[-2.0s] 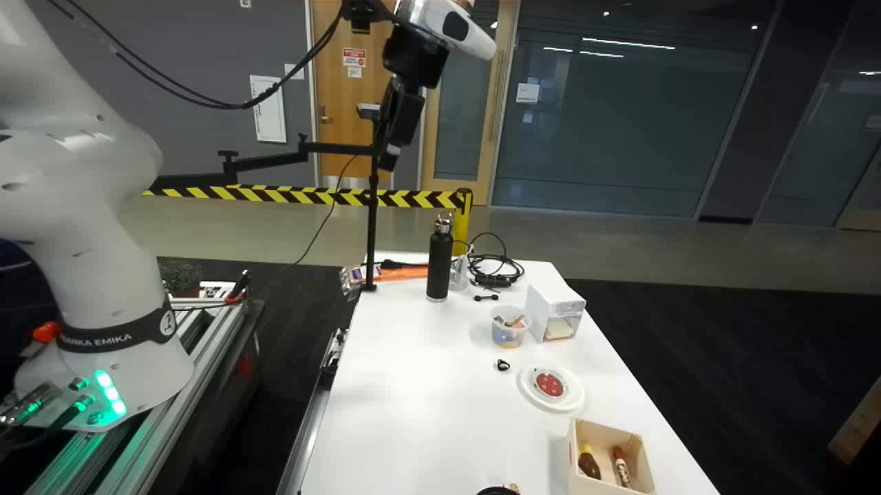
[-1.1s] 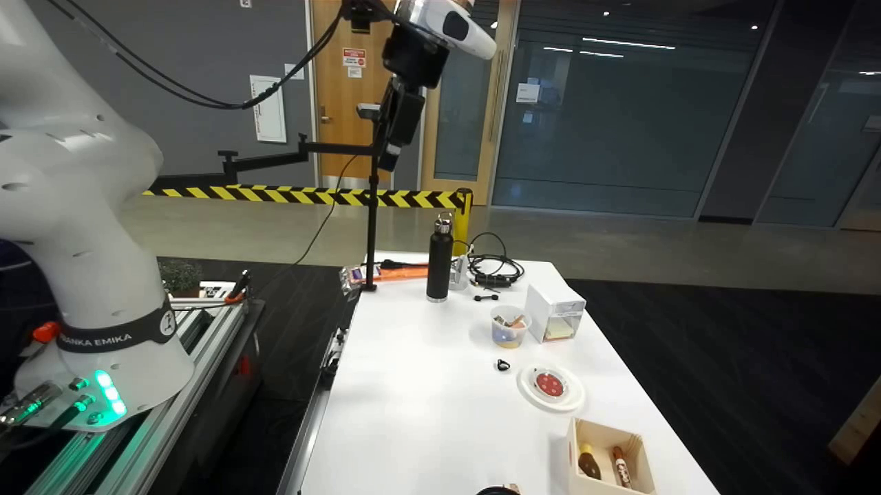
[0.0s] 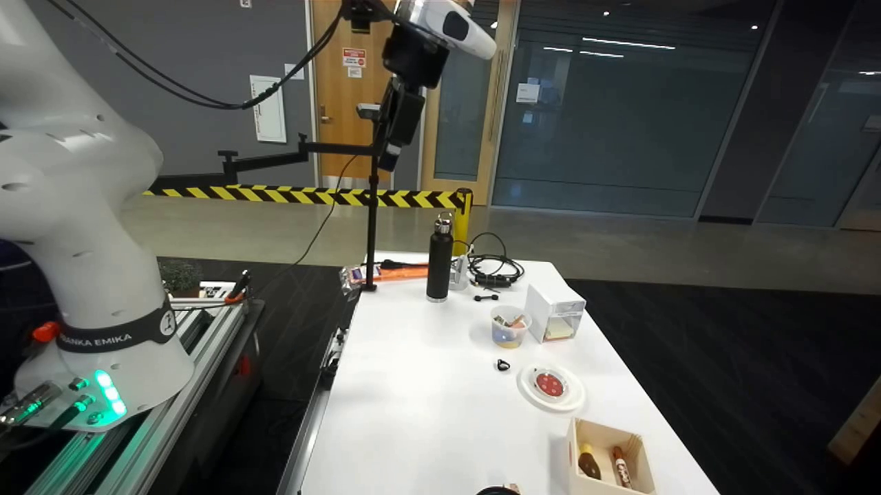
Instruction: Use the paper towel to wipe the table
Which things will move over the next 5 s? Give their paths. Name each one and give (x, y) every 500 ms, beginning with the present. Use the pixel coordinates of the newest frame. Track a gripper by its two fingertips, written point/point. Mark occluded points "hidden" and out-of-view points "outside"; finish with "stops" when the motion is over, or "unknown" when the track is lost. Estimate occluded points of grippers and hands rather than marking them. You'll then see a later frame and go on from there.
gripper: (386, 169)/(380, 152) (386, 169)/(380, 152) (386, 169)/(380, 152) (386, 169)/(380, 152) (386, 169)/(381, 152) (393, 180)/(400, 168) (409, 251)/(430, 230) (437, 305)/(475, 275) (441, 342)/(484, 310) (444, 345)/(487, 315) (406, 391)/(459, 377)

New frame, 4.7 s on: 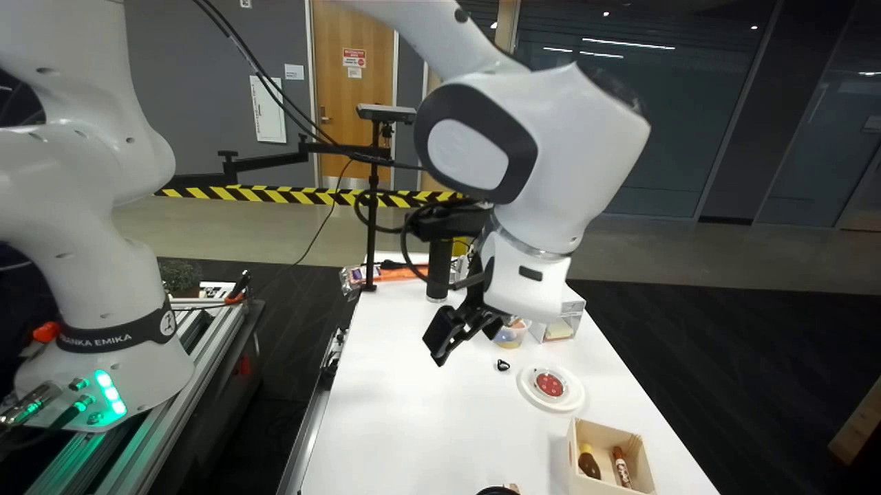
gripper: (438, 362)/(486, 339) (370, 424)/(429, 419) (344, 471)/(407, 487) (353, 484)/outside outside outside outside outside outside outside outside

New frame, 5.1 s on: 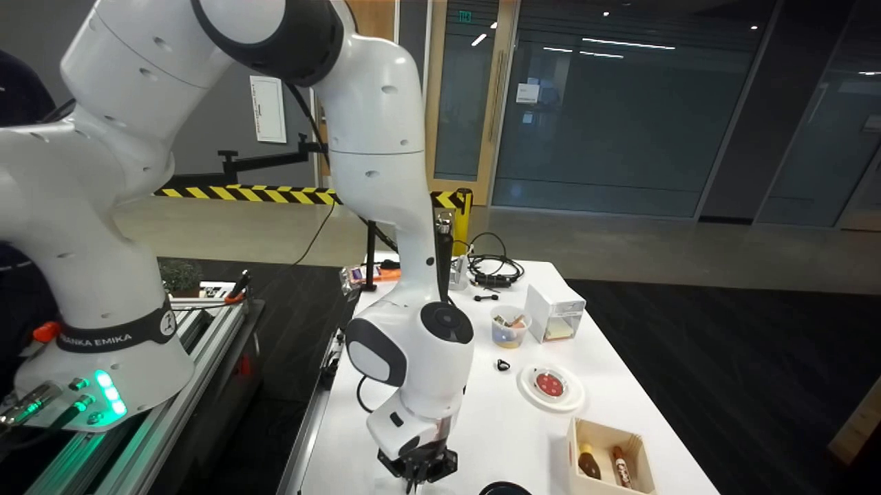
white paper towel: (424, 491) (451, 465) (478, 438) (507, 435) (529, 459) hidden hidden (498, 487) (497, 467) (496, 431) (494, 395)
gripper: (411, 490)/(412, 490) (432, 465)/(433, 465) (467, 446)/(467, 446) (499, 406)/(499, 405) outside outside outside outside (458, 449)/(459, 448) (436, 425)/(436, 424) (483, 391)/(483, 391)

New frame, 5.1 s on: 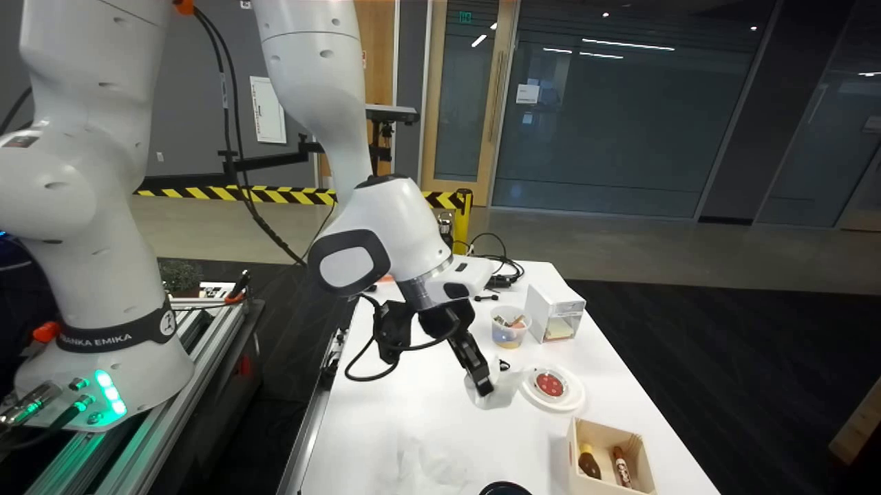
white paper towel: (494, 391) (481, 420) (471, 442) (463, 453) (458, 459) (486, 437) (514, 414) (526, 399) (537, 385) (543, 377) (545, 377)
gripper: (487, 390)/(487, 390) (485, 415)/(485, 414) (461, 442)/(460, 441) (452, 454)/(452, 453) (450, 454)/(450, 453) (453, 451)/(453, 451) (533, 391)/(533, 391) (580, 344)/(579, 344) (543, 358)/(542, 357) (530, 378)/(529, 377) (535, 376)/(534, 375)

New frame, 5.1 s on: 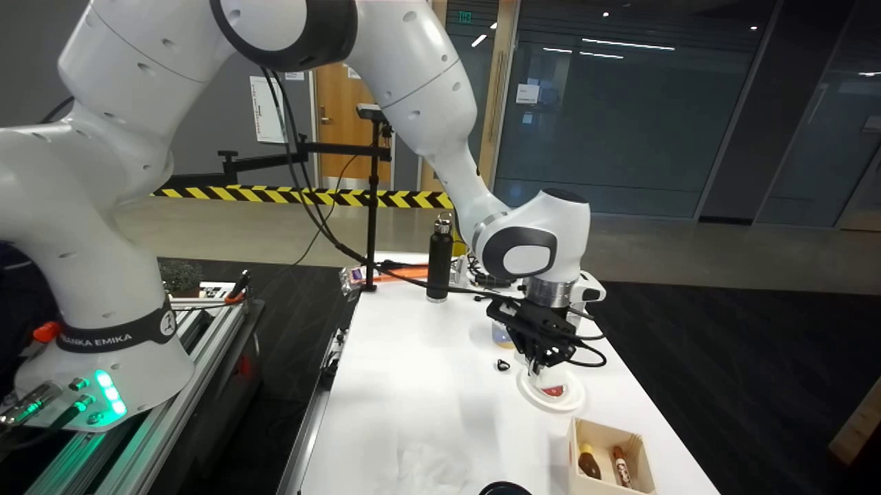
white paper towel: (545, 377) (546, 378) (531, 407) (519, 431) (511, 425) (498, 397) (500, 407) (511, 438) (499, 398) (519, 434) (518, 423)
gripper: (535, 376)/(534, 375) (535, 376)/(535, 376) (530, 405)/(530, 405) (511, 439)/(510, 439) (510, 440)/(510, 439) (490, 402)/(489, 402) (491, 407)/(490, 407) (507, 451)/(507, 450) (491, 402)/(491, 402) (513, 435)/(513, 434) (520, 456)/(519, 456)

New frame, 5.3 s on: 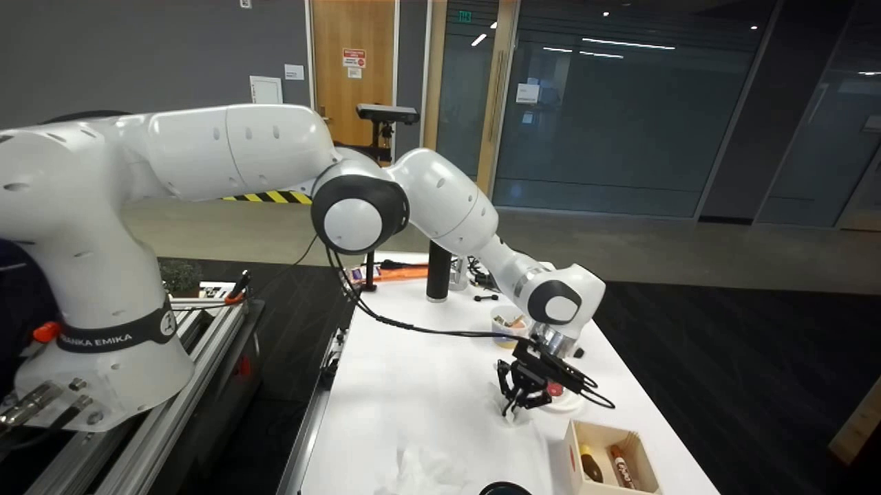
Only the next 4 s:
white paper towel: (513, 408) (512, 406) (526, 427) (558, 419) (591, 420) (607, 441) (614, 455) stops
gripper: (507, 417)/(506, 417) (506, 414)/(505, 413) (516, 436)/(515, 435) (556, 412)/(555, 412) (582, 418)/(581, 417) (603, 432)/(601, 430) (639, 415)/(612, 397) (658, 428)/(614, 393) (734, 440)/(677, 399)

